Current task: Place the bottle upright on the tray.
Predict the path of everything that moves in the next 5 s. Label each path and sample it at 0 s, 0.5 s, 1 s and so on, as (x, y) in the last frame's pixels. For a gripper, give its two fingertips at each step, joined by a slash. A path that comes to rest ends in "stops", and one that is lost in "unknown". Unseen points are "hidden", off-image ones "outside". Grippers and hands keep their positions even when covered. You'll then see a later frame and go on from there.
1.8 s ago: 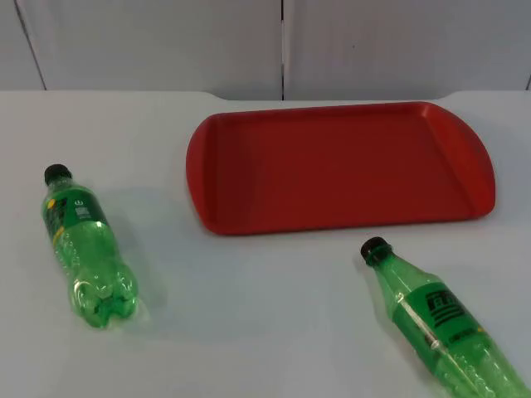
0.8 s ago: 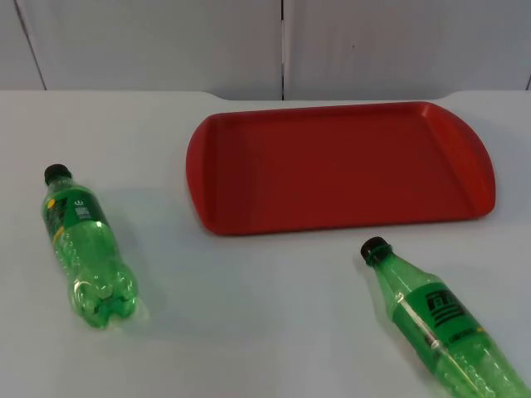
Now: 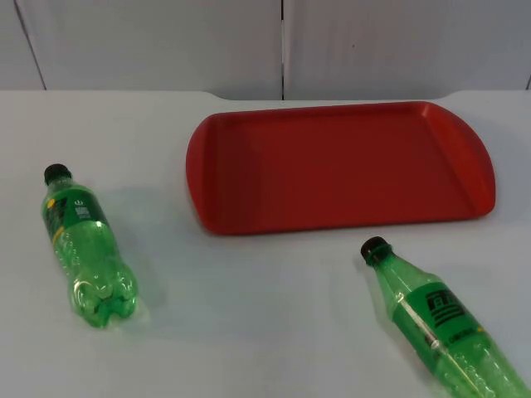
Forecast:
robot's left gripper: outside outside outside/(75, 138) (39, 224)/(115, 193) (43, 241)/(116, 211) (48, 232)/(119, 206) (43, 241)/(115, 217) (52, 244)/(108, 227) (55, 209)/(95, 196) outside outside

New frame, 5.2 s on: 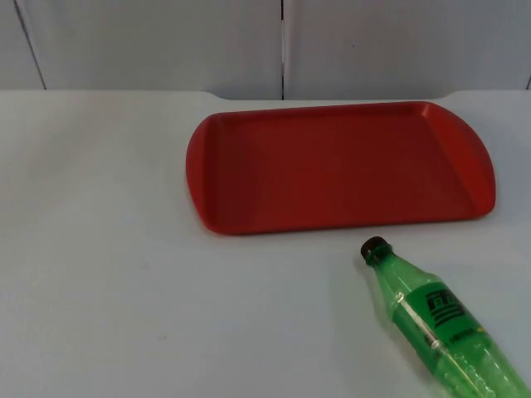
green plastic bottle: hidden hidden (255, 3) (271, 43) (288, 83) (290, 96) (288, 101) (285, 101) stops
robot's left gripper: outside outside outside outside (285, 47)/(316, 59) (290, 57)/(320, 72) (291, 71)/(320, 86) (281, 66)/(331, 90) (279, 64)/(334, 92) (268, 88)/(324, 111) (243, 121)/(301, 143)

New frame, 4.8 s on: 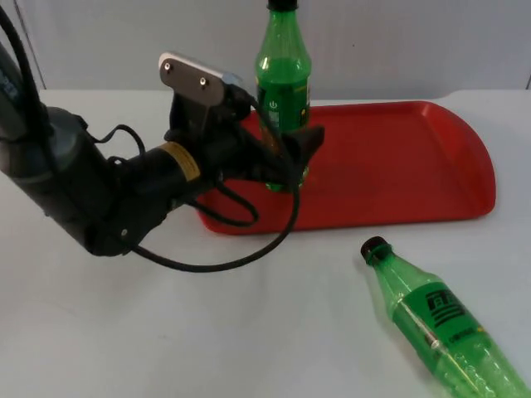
robot's left gripper: (256, 110)/(312, 133) (209, 110)/(273, 130) (132, 24)/(212, 49) outside outside outside outside outside outside outside outside

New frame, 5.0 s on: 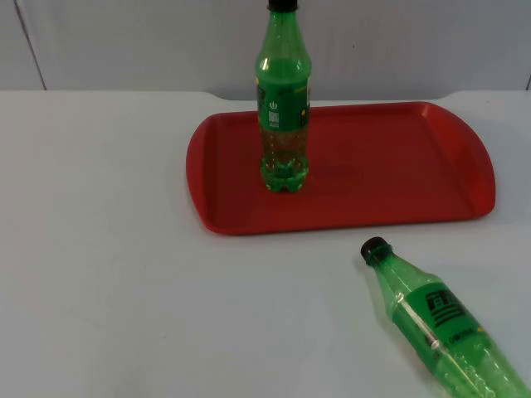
robot's right gripper: outside outside outside outside outside outside outside outside outside outside (452, 268)/outside

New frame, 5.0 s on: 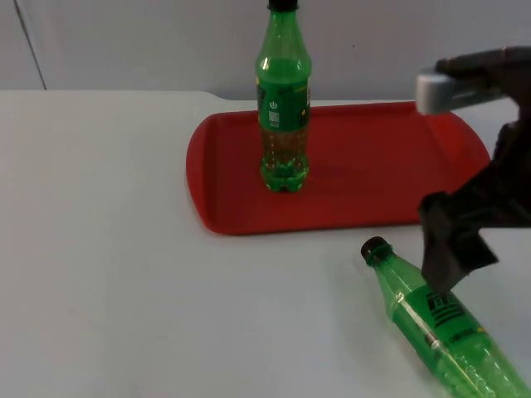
green plastic bottle: (449, 333) (449, 333) (449, 333) (449, 333) (451, 333) (454, 330) (450, 259) (480, 100) hidden hidden (498, 12)
robot's right gripper: (452, 268)/outside (408, 276)/(486, 248) (387, 304)/(460, 278) (390, 320)/(463, 294) (395, 335)/(454, 313) (404, 323)/(443, 308) (391, 273)/(431, 260) (414, 8)/outside outside outside outside

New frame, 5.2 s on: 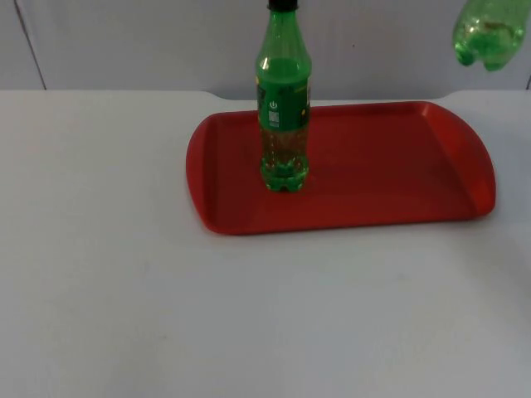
green plastic bottle: (498, 12) (453, 28) (408, 43) (403, 57) (398, 70) (396, 77) (402, 83) (392, 85) stops
robot's right gripper: outside outside outside (374, 48)/(405, 42) (374, 47)/(405, 41) (373, 48)/(405, 42) (380, 56)/(411, 53) (367, 62)/(403, 56) (356, 81)/(406, 71) (345, 106)/(398, 91) (375, 126)/(432, 112)

